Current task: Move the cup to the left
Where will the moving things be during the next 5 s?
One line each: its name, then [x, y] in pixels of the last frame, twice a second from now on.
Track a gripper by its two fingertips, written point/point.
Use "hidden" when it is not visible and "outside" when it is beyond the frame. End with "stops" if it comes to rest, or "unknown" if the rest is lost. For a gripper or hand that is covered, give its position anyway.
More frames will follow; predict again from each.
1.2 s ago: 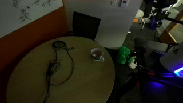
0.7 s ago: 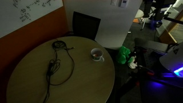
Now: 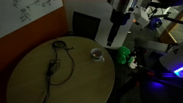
white cup with green pattern: [97, 55] [97, 55] [97, 55] [97, 55] [97, 55] [97, 55] [97, 55] [96, 55] [92, 62] [88, 69] [87, 74]
gripper: [112, 37]/[109, 45] [108, 43]/[105, 51] [107, 43]/[104, 51] [105, 49]/[104, 58] [100, 53]/[99, 62] [98, 56]/[98, 62] [97, 58]/[97, 59] [96, 59]/[96, 60] [91, 65]/[91, 66] [88, 74]/[88, 75] [89, 79]/[89, 80]

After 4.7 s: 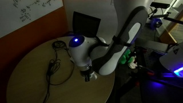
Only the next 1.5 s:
gripper: [88, 77]/[88, 78] [89, 80]/[89, 81] [87, 80]/[88, 82] [84, 72]/[86, 81]

